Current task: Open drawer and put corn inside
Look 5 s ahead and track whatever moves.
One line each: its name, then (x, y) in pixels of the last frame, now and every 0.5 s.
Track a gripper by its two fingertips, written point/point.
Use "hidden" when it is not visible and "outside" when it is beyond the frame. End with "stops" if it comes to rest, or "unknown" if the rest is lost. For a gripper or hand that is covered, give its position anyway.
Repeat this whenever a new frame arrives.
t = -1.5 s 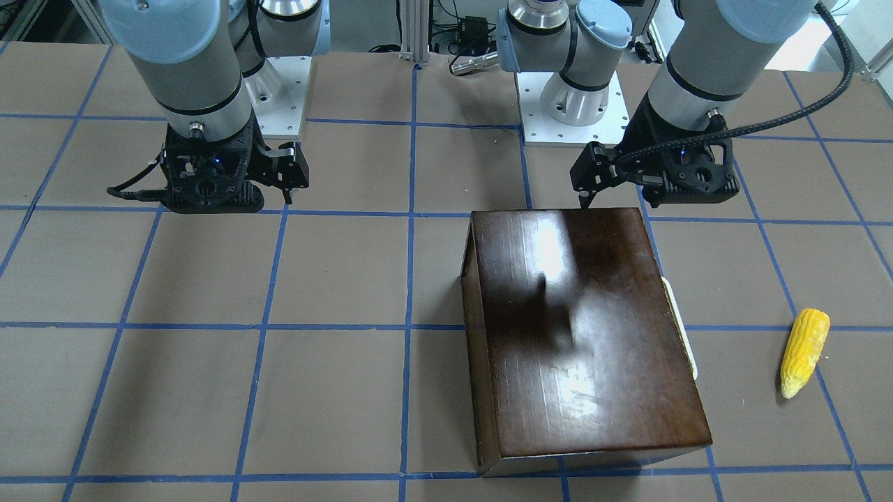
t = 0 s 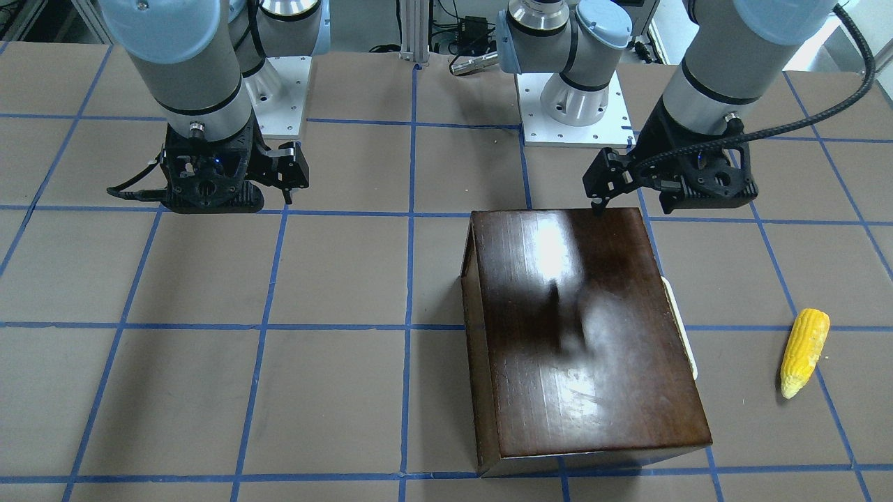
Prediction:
robot's left gripper: (660, 210)/(597, 211) (714, 215)/(653, 223) (761, 232)/(704, 236) (779, 265)/(725, 261) (770, 299)/(719, 294) (753, 319)/(706, 313) (734, 325)/(691, 319) (716, 326)/(676, 320) (707, 330)/(668, 323) (700, 331)/(662, 325) (696, 332)/(659, 326)

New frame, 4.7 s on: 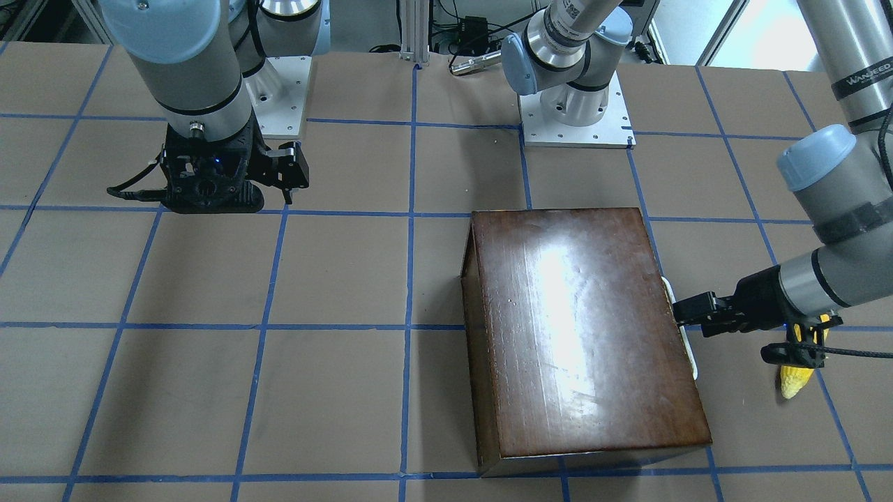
wooden drawer with white handle: (603, 333) (603, 333) (605, 333) (608, 333) (618, 333) (628, 333) (638, 333) (645, 333) (658, 333) (673, 333) (681, 333)
robot's left gripper: (699, 331)/(661, 325) (695, 332)/(658, 326) (697, 331)/(660, 326) (703, 330)/(665, 325) (714, 331)/(675, 325) (724, 331)/(684, 325) (737, 332)/(696, 325) (747, 334)/(706, 327) (759, 333)/(718, 325) (774, 333)/(732, 324) (784, 333)/(742, 323)

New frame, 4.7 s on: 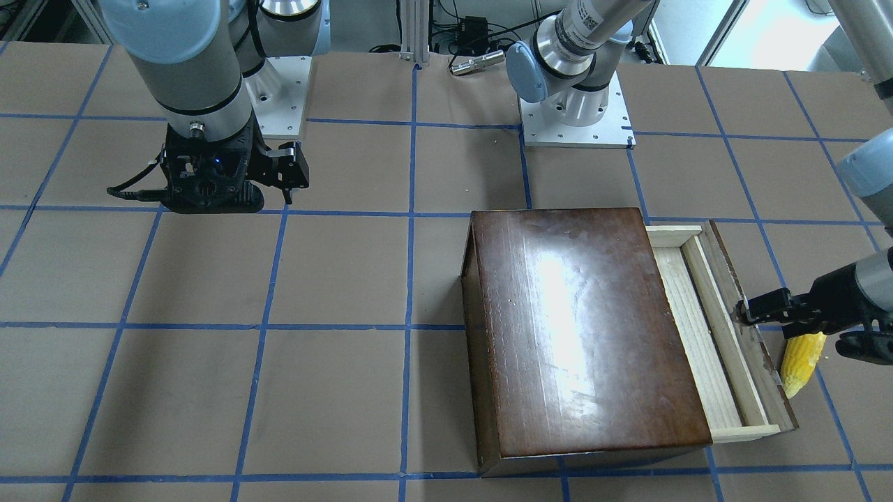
yellow corn cob: (804, 351) (804, 351) (804, 351) (804, 351) (804, 351) (804, 351) (804, 351) (804, 351) (817, 351) (842, 349) (867, 348)
robot's left gripper: (780, 333)/(737, 324) (785, 333)/(743, 323) (794, 331)/(750, 320) (841, 330)/(790, 316) (867, 330)/(815, 308) (861, 343)/(810, 315) (840, 349)/(794, 319) (832, 349)/(788, 318) (819, 346)/(787, 323) (825, 341)/(806, 328) (869, 332)/(846, 321)

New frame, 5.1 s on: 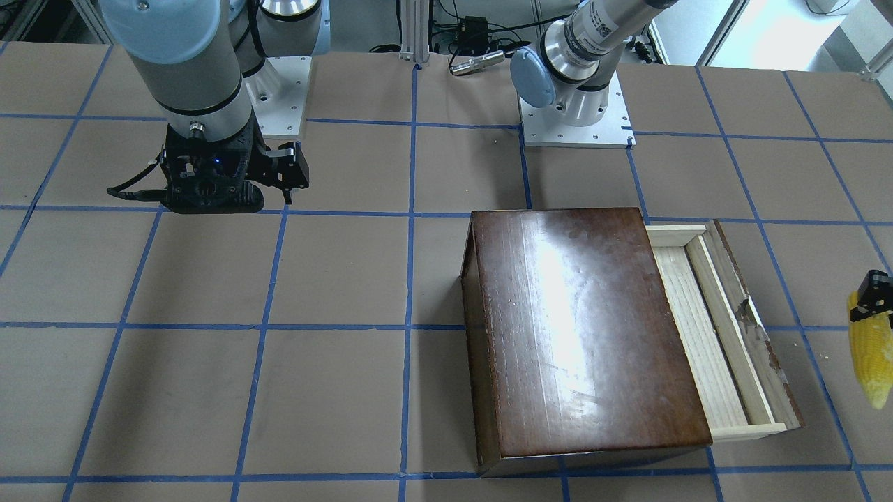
yellow corn cob: (872, 347) (841, 339) (810, 331) (768, 327) (722, 324) (709, 334) (701, 342) (697, 340) stops
robot's left gripper: (873, 327)/(851, 318) (866, 303)/(849, 299) (808, 298)/(791, 297) (740, 298)/(724, 298) (711, 295)/(696, 294) (706, 303)/(692, 302) (692, 317)/(680, 316) (706, 315)/(674, 312) (729, 308)/(680, 303) (766, 285)/(710, 282) (743, 263)/(678, 256)

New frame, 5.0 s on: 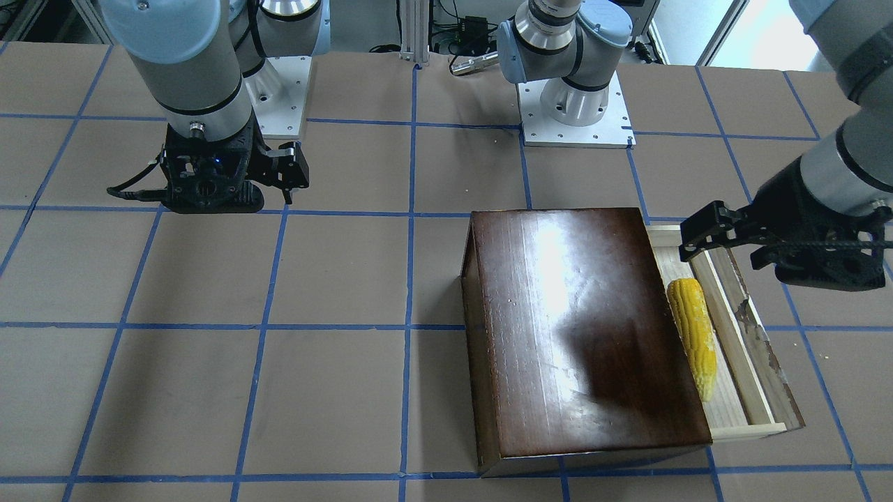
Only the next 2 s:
robot's left gripper: (748, 264)/(683, 258) (679, 246)/(611, 241) (637, 218)/(572, 214) (627, 198)/(564, 195) (628, 191)/(564, 188)

